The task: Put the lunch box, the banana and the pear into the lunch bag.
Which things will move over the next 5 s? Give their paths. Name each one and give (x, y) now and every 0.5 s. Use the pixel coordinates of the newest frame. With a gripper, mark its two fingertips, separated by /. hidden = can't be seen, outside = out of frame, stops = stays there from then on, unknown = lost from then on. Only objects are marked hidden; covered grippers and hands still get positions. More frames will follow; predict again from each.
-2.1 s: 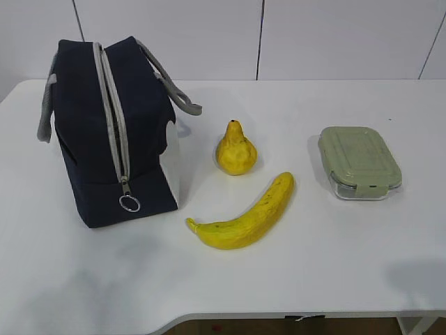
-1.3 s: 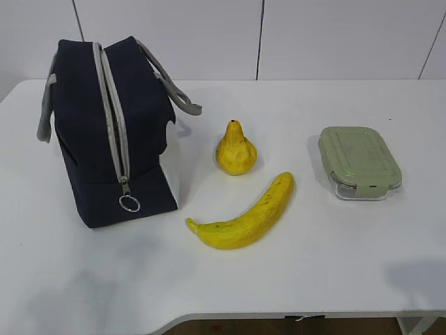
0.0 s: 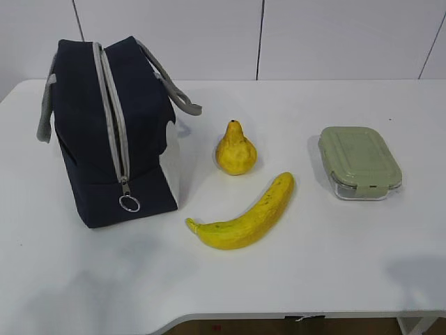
robot's right gripper: outside outside outside (409, 66)/outside (400, 74)/(426, 91) (413, 81)/(433, 98) (399, 101)/(414, 119) (386, 136)/(401, 153) (377, 145)/(390, 162) (376, 145)/(388, 162) (372, 148)/(383, 167)

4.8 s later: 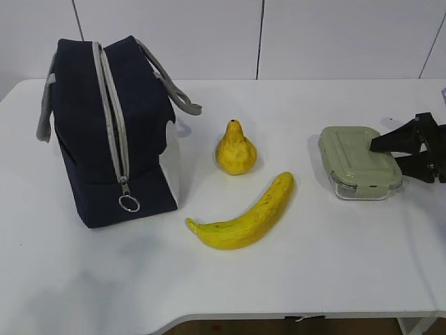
clear lunch box with green lid: (360, 163) (360, 163) (358, 163) (358, 163) (356, 158) (356, 154) (356, 150) (356, 148) (356, 147) (357, 142) (356, 132)
robot's left gripper: outside outside outside outside outside outside outside (3, 111)/(27, 89) (37, 102)/(59, 81) (57, 110)/(79, 89) (71, 110)/(79, 101)
robot's right gripper: (374, 147)/(385, 165) (371, 149)/(382, 167) (373, 151)/(381, 165) (373, 151)/(380, 164) (372, 148)/(378, 161) (371, 143)/(377, 157) (372, 140)/(377, 154) (372, 137)/(377, 152) (372, 137)/(377, 151) (372, 135)/(377, 149) (375, 124)/(380, 139)

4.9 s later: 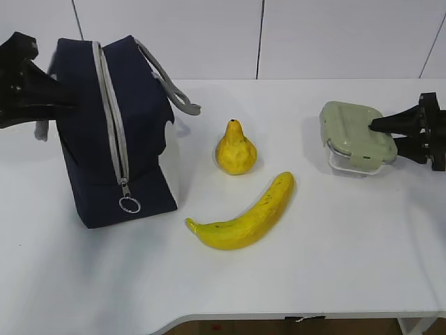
navy lunch bag: (116, 133) (120, 133) (124, 133) (124, 134) (125, 135) (135, 136) (142, 138) stops
clear lunch box with green lid: (358, 137) (347, 113) (332, 88) (262, 59) (192, 31) (166, 47) (153, 74) (150, 103) (152, 125) (152, 139) (151, 145)
robot's left gripper: (68, 110)/(78, 100) (77, 103)/(77, 102) (83, 108)/(84, 108) (84, 108)/(84, 108) (84, 109)/(84, 109) (100, 114)/(100, 114) (105, 110)/(105, 110) stops
robot's right gripper: (374, 129)/(379, 144) (379, 111)/(384, 127) (352, 78)/(357, 95) (281, 28)/(288, 47) outside/(223, 19) (156, 6)/(174, 27) (179, 45)/(199, 52) (150, 91)/(168, 83) (146, 112)/(164, 104) (139, 120)/(157, 113) (138, 128)/(158, 119)

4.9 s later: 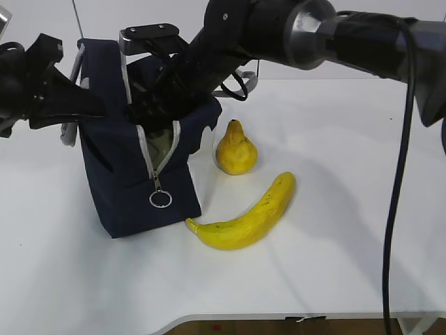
clear lunch box with green lid: (151, 144) (151, 147) (150, 149) (149, 151) (147, 152) stops
robot's left gripper: (105, 111)/(105, 111) (105, 111)/(105, 111) (105, 111)/(105, 111) (104, 113)/(104, 113) (102, 118)/(103, 118) (100, 123)/(100, 123) stops
robot's right gripper: (138, 127)/(158, 119) (137, 129)/(158, 121) (128, 111)/(153, 99) (138, 70)/(159, 53) (150, 11)/outside (223, 40)/(235, 9) (284, 148)/(286, 115) (312, 210)/(299, 174) (291, 210)/(277, 179) (276, 224)/(260, 186) (270, 236)/(253, 201)

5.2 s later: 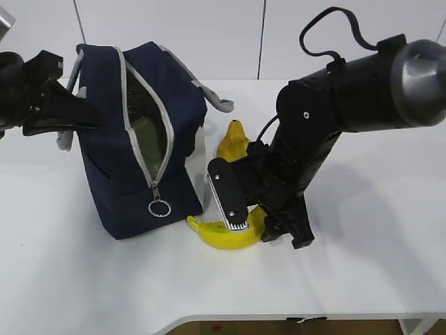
clear lunch box with green lid: (146, 152) (147, 150) hidden hidden hidden hidden hidden hidden hidden hidden (155, 158)
yellow banana: (250, 221) (255, 216) (224, 197) (194, 177) (155, 155) (142, 135) (134, 116) (132, 108) (145, 137) (152, 149) hidden
robot's left gripper: (100, 122)/(100, 121) (100, 121)/(100, 121) (100, 120)/(100, 119) (99, 116)/(99, 116) (99, 113)/(99, 113) (100, 113)/(100, 113) (100, 113)/(100, 113) (101, 112)/(101, 112) (103, 110)/(103, 109) stops
robot's right gripper: (267, 234)/(252, 203) (263, 229)/(254, 211) (286, 228)/(274, 210) (266, 186)/(258, 163) (167, 170)/(171, 148) (121, 45)/(142, 50) (97, 15)/(118, 19) (116, 102)/(132, 98) (135, 155)/(148, 147) (130, 157)/(139, 146) (136, 156)/(152, 132)

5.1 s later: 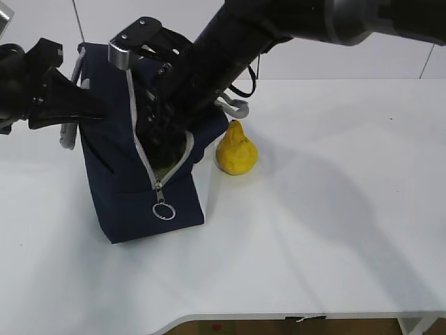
robot's left gripper: (105, 112)/(105, 112) (105, 115)/(105, 115) (104, 125)/(104, 125) (101, 122)/(101, 122) (100, 121)/(101, 121) stops
robot's right gripper: (138, 150)/(153, 125) (152, 101)/(167, 73) (169, 73)/(188, 46) (220, 38)/(246, 15) (285, 30)/(312, 20) (273, 81)/(294, 77) (255, 99)/(274, 86) (251, 135)/(267, 118) (237, 120)/(251, 105) (222, 126)/(237, 115) (221, 127)/(236, 116)

